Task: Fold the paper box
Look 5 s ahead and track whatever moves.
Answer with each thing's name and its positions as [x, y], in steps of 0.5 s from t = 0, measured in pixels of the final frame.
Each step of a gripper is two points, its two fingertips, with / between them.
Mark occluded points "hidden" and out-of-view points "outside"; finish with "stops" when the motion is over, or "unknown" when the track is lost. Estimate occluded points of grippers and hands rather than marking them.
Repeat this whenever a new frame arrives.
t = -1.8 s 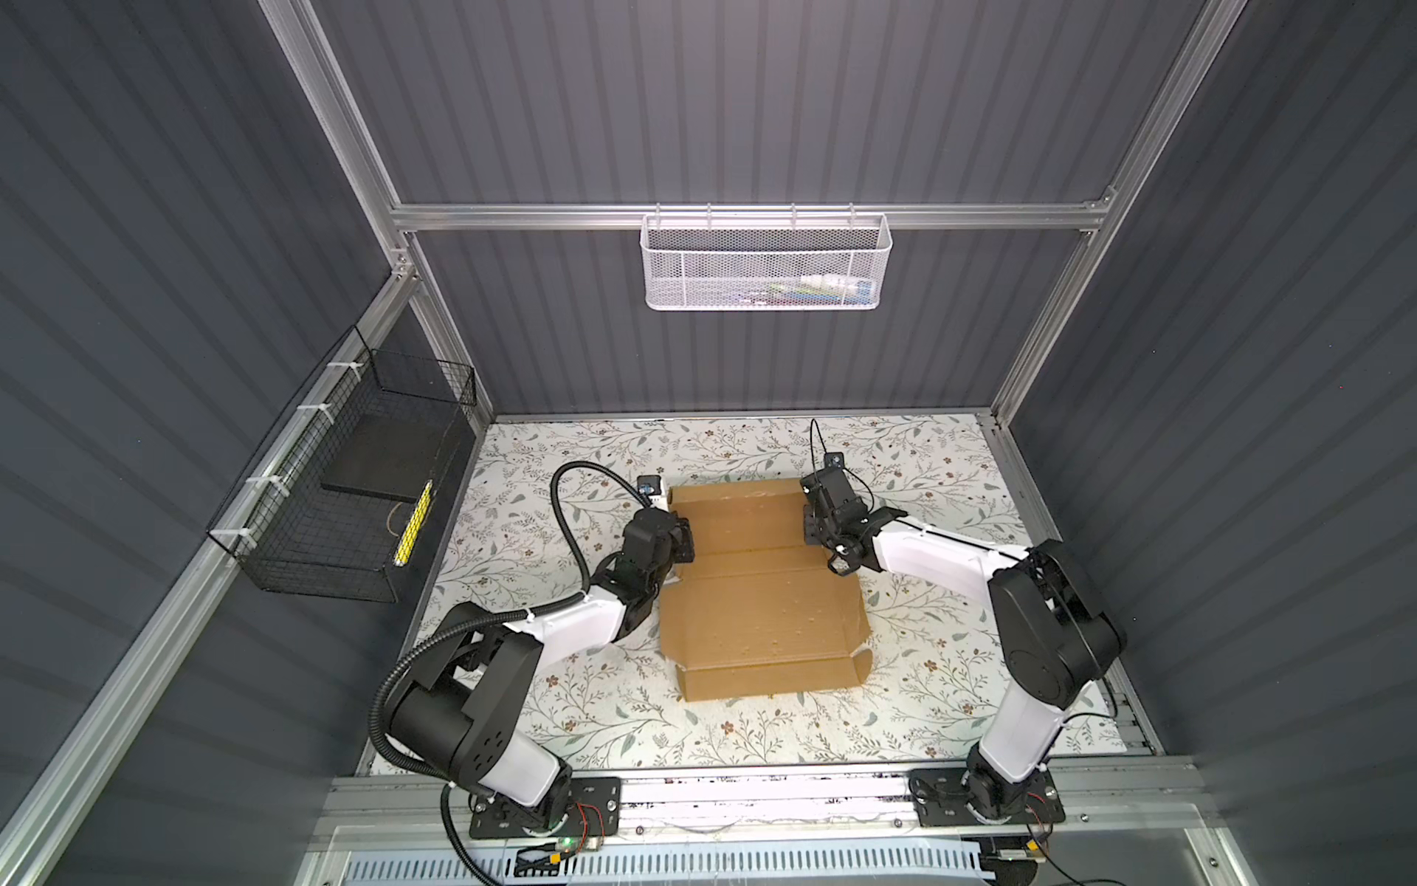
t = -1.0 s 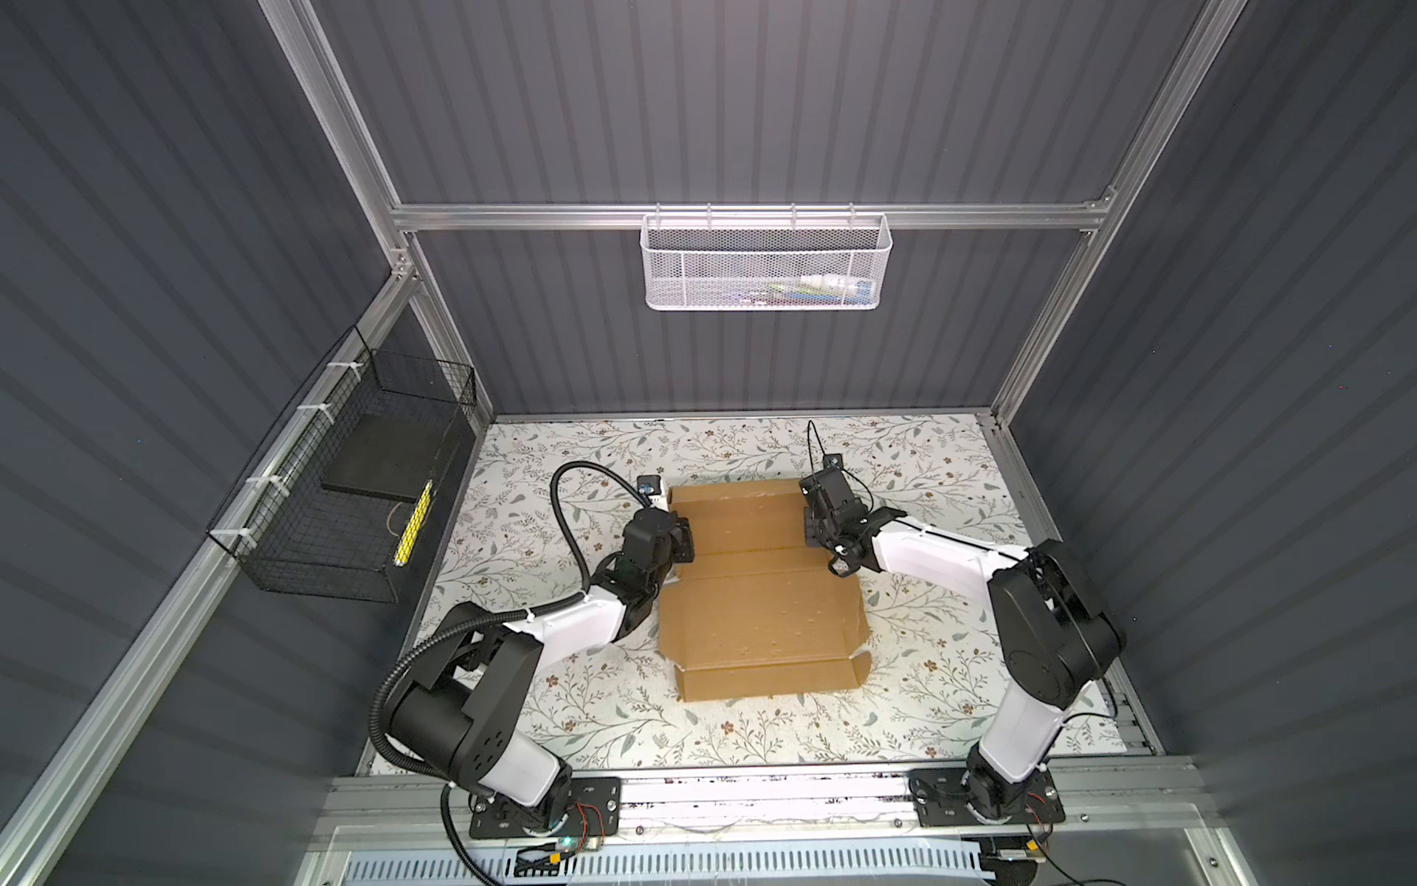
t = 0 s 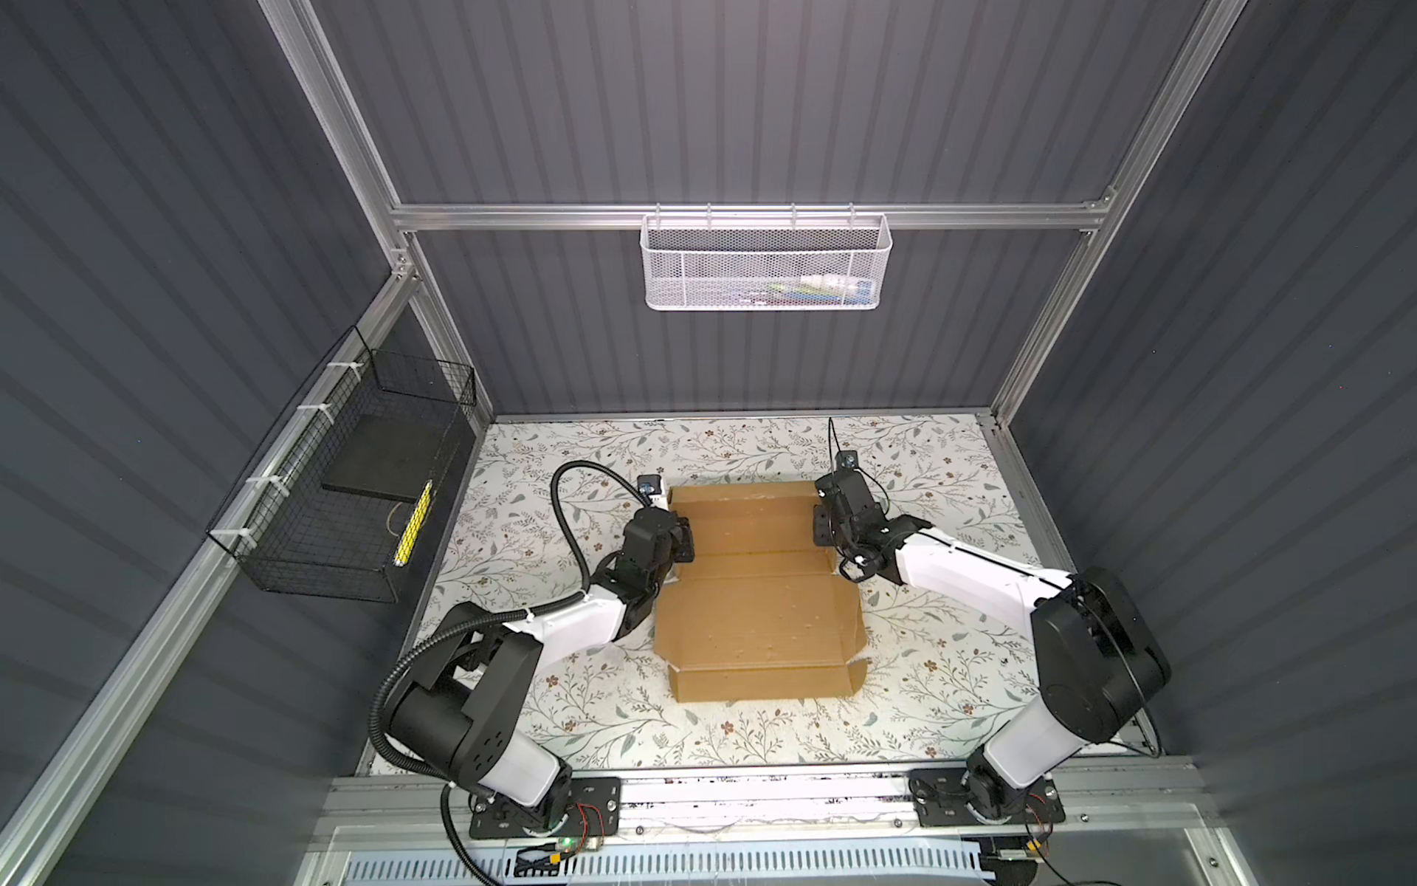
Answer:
brown cardboard box: [757, 591] [757, 591] [759, 591] [762, 591] [764, 590] [766, 588] [769, 571] [771, 555] stops
robot's left gripper: [674, 516]/[676, 516] [674, 516]/[676, 516] [674, 515]/[676, 515] [684, 509]/[686, 509] [692, 506]/[693, 506] [694, 503]/[695, 503] [694, 522]/[695, 522] [691, 534]/[701, 536] [690, 536]/[704, 539] [689, 536]/[705, 539] [688, 510]/[707, 513]

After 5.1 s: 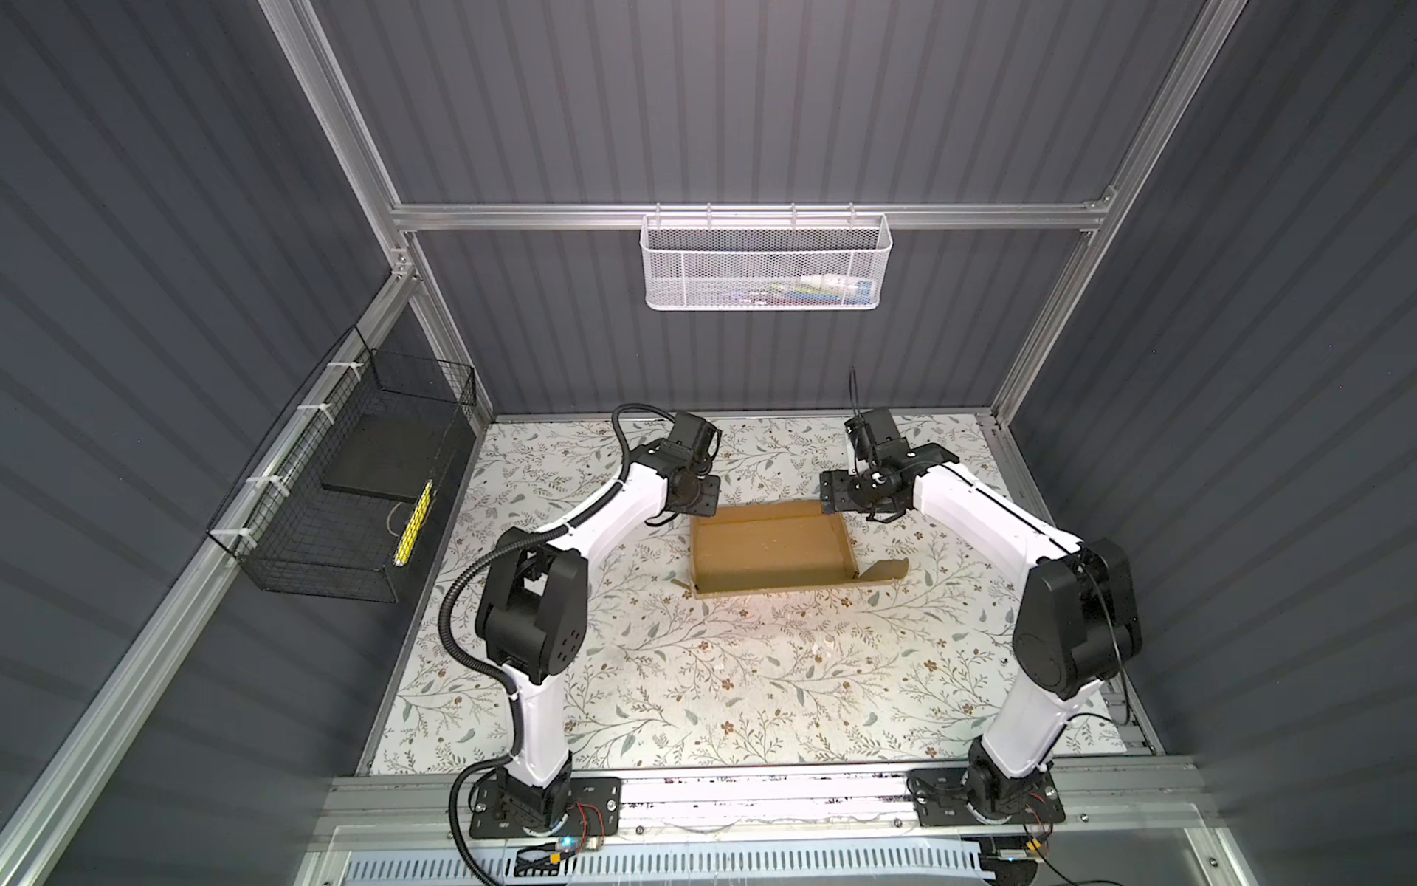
brown cardboard box: [775, 547] [775, 547] [775, 547] [775, 547] [775, 547] [776, 545] [782, 538] [793, 536] [800, 534] stops
robot's left gripper: [687, 498]/[706, 500] [667, 461]/[686, 462] [630, 538]/[649, 537] [629, 582]/[648, 580] [631, 621]/[650, 618] [688, 623]/[706, 620] [698, 603]/[717, 598] [697, 577]/[715, 571] [692, 560]/[710, 553] [696, 544]/[714, 537] [698, 528]/[716, 521]
robot's right gripper: [821, 499]/[865, 498] [845, 483]/[889, 485] [868, 504]/[912, 505] [874, 520]/[916, 518] [865, 515]/[905, 511] [860, 519]/[897, 516] [858, 536]/[892, 533] [861, 553]/[893, 550] [846, 564]/[876, 558] [832, 574]/[861, 566] [819, 581]/[848, 573]

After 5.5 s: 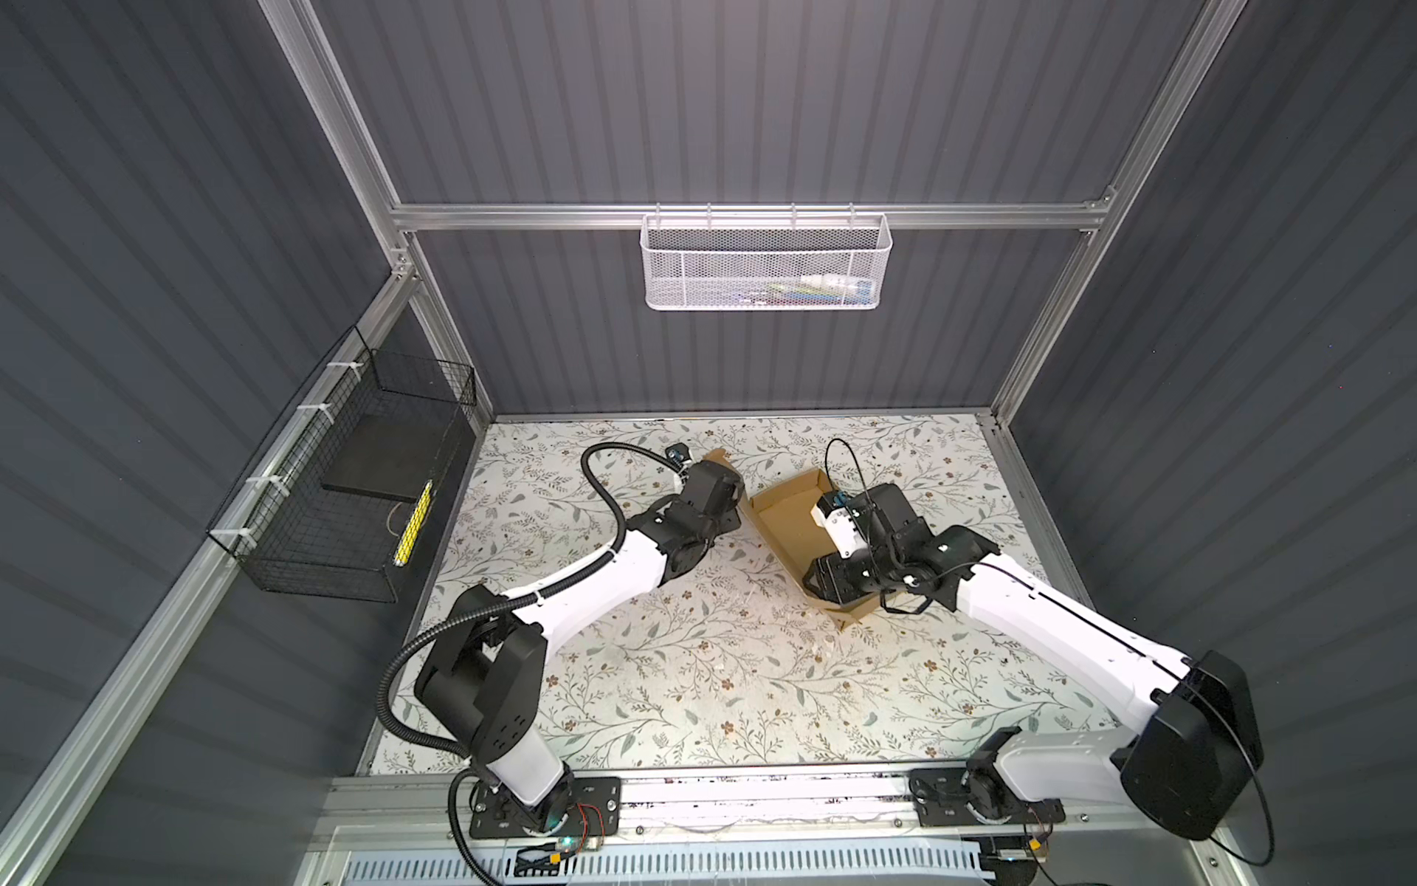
robot's left gripper: [703, 505]/[720, 498] [717, 494]/[734, 488] [738, 465]/[753, 458] [761, 457]/[775, 451] [760, 462]/[774, 456] [761, 455]/[773, 451] [775, 479]/[786, 475] [793, 462]/[802, 459] [799, 456]/[808, 452] [771, 453]/[781, 448] [736, 431]/[746, 425]
robot's right gripper: [804, 583]/[831, 573] [791, 578]/[817, 569] [766, 574]/[792, 568] [749, 564]/[774, 559] [762, 562]/[788, 559] [793, 568]/[801, 567] [775, 583]/[781, 582] [742, 566]/[748, 566] [718, 547]/[724, 546] [736, 542]/[743, 541] [771, 564]/[780, 563]

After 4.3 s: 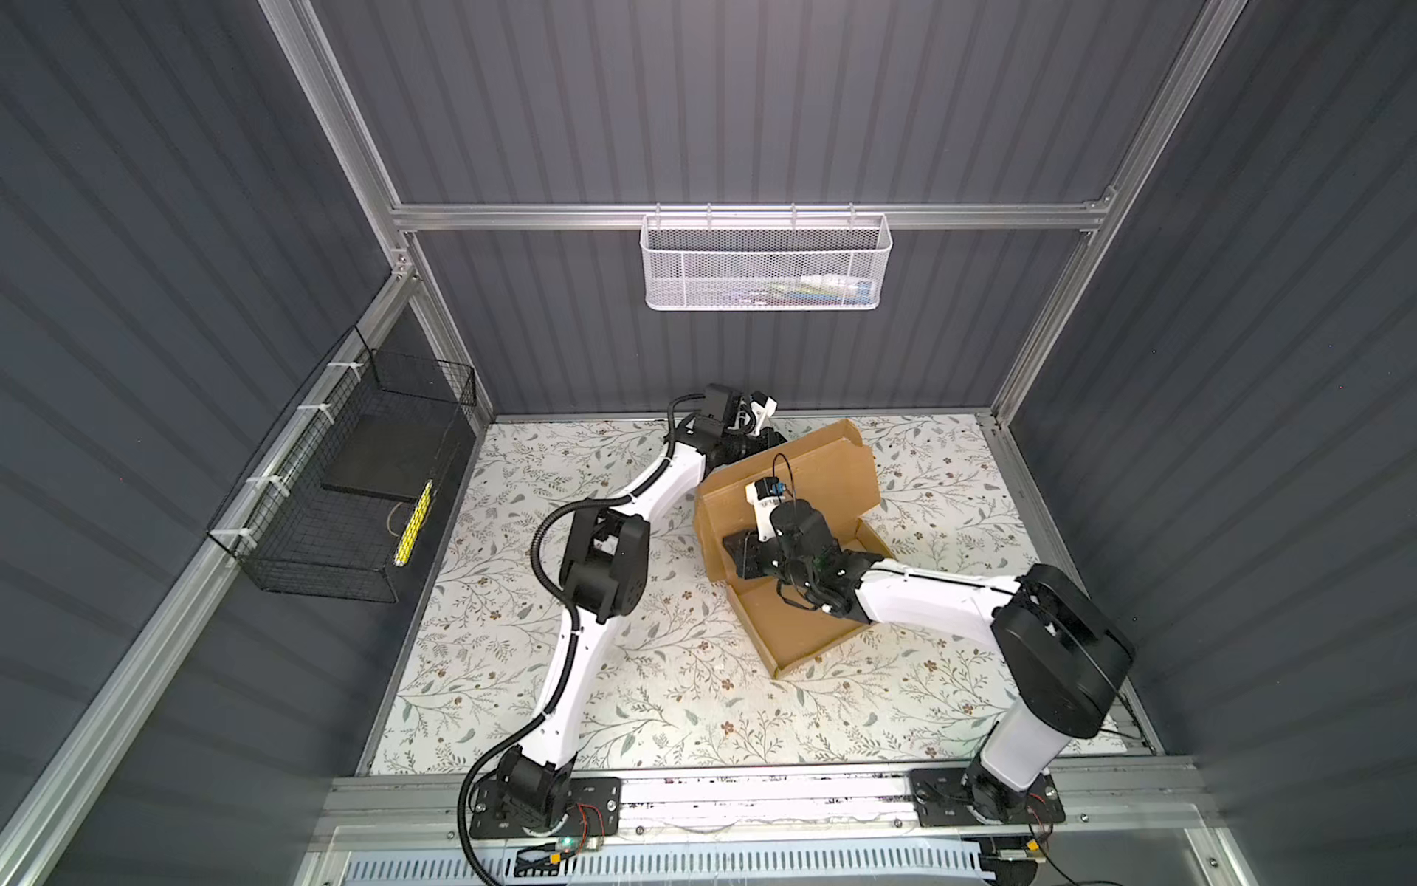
robot's left gripper: [789, 459]/[799, 454] [752, 438]/[762, 432] [689, 407]/[699, 400] [646, 463]/[662, 459] [667, 533]/[686, 531] [680, 537]/[699, 537] [696, 544]/[716, 544] [701, 546]/[714, 547] [704, 541]/[707, 542] [703, 531]/[703, 531] [700, 515]/[700, 516]
robot's right gripper: [721, 542]/[728, 541] [759, 557]/[767, 556] [781, 569]/[790, 568] [804, 566]/[813, 565] [821, 565]/[831, 564] [825, 565]/[835, 564] [829, 561]/[839, 560] [833, 559]/[843, 559] [841, 558]/[859, 557] [866, 516]/[891, 514] [885, 516]/[910, 514]

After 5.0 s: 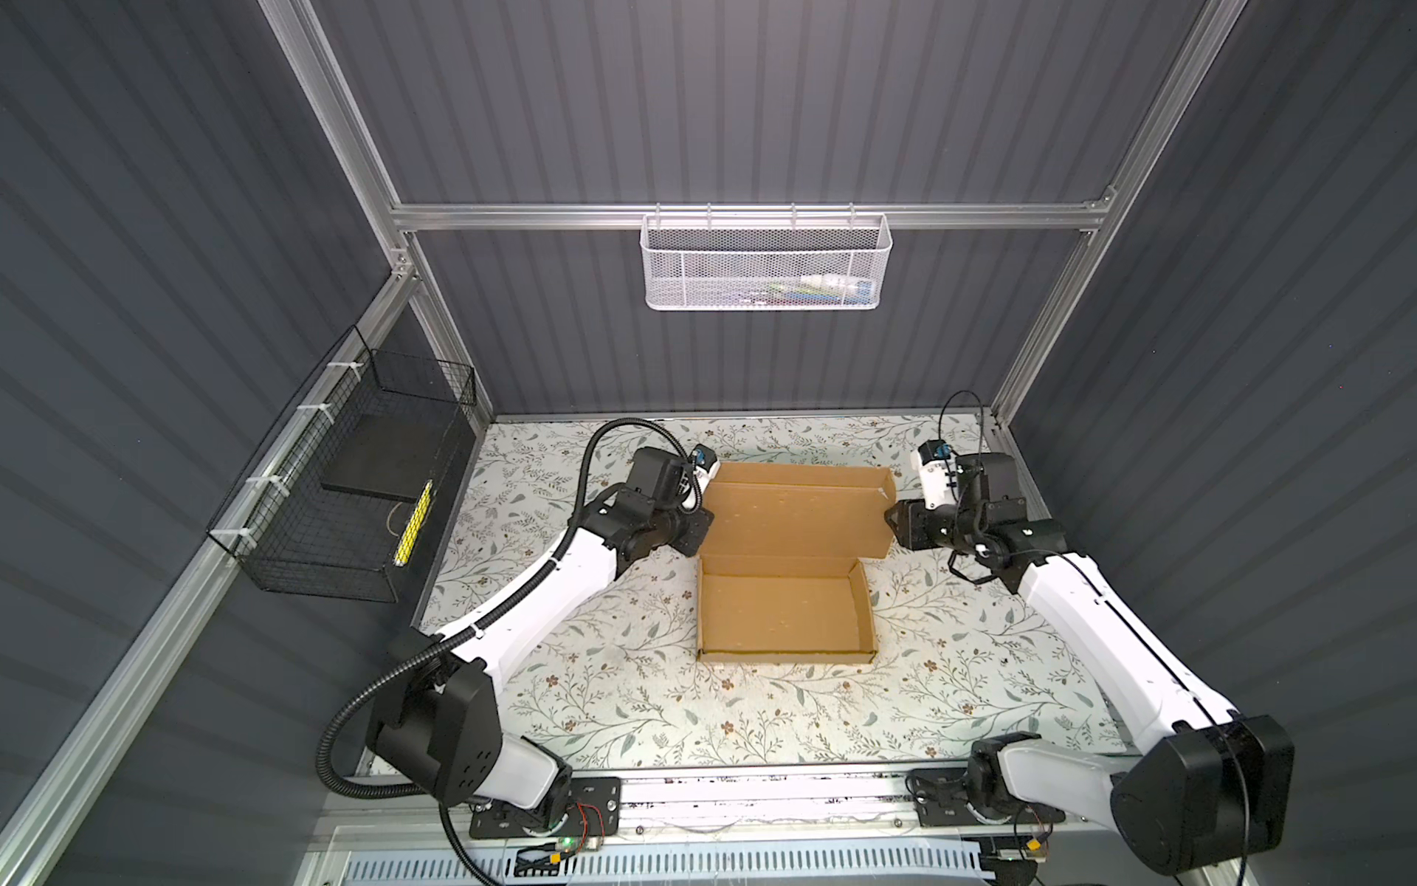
robot's right gripper: [885, 516]/[910, 514] [879, 515]/[904, 512] [874, 517]/[897, 514] [870, 516]/[886, 514] [872, 516]/[880, 515] [876, 514]/[880, 514] [878, 513]/[882, 512] [880, 511]/[884, 511] [876, 520]/[880, 520] [871, 525]/[875, 525] [863, 531]/[868, 530]

